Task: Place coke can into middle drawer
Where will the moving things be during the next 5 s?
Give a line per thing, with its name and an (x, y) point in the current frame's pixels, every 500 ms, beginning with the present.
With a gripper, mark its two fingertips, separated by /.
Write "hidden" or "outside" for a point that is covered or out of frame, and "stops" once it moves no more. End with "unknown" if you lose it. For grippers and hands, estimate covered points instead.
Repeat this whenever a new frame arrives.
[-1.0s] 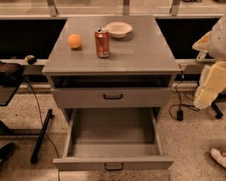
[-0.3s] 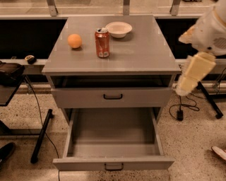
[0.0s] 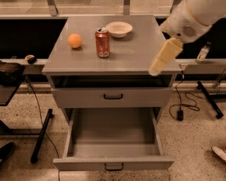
red coke can: (102, 43) (102, 43) (102, 43) (102, 43) (101, 43) (104, 42) (113, 44) (116, 56) (120, 72) (117, 85) (120, 107)
robot gripper: (160, 28)/(153, 73) (134, 26)/(121, 60) (109, 30)/(96, 56) (97, 30)/(88, 45) (94, 29)/(89, 35) (99, 29)/(94, 35) (109, 28)/(105, 35) (112, 38)/(106, 52) (111, 55)/(107, 77) (107, 70)/(105, 92) (111, 94)/(109, 114)

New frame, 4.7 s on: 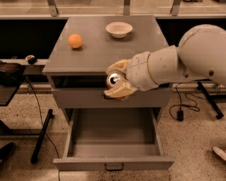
red coke can: (117, 86) (121, 118) (122, 129) (120, 134) (117, 145) (116, 150) (116, 151) (116, 151) (116, 151) (116, 152) (116, 154)
robot gripper: (107, 71)/(105, 93) (113, 106)/(111, 124) (114, 118)/(112, 135) (113, 122)/(111, 138) (111, 134)/(109, 147) (112, 139)/(108, 152) (112, 140)/(108, 152) (112, 140)/(108, 152) (112, 139)/(107, 154) (115, 135)/(107, 158) (122, 129)/(112, 162)

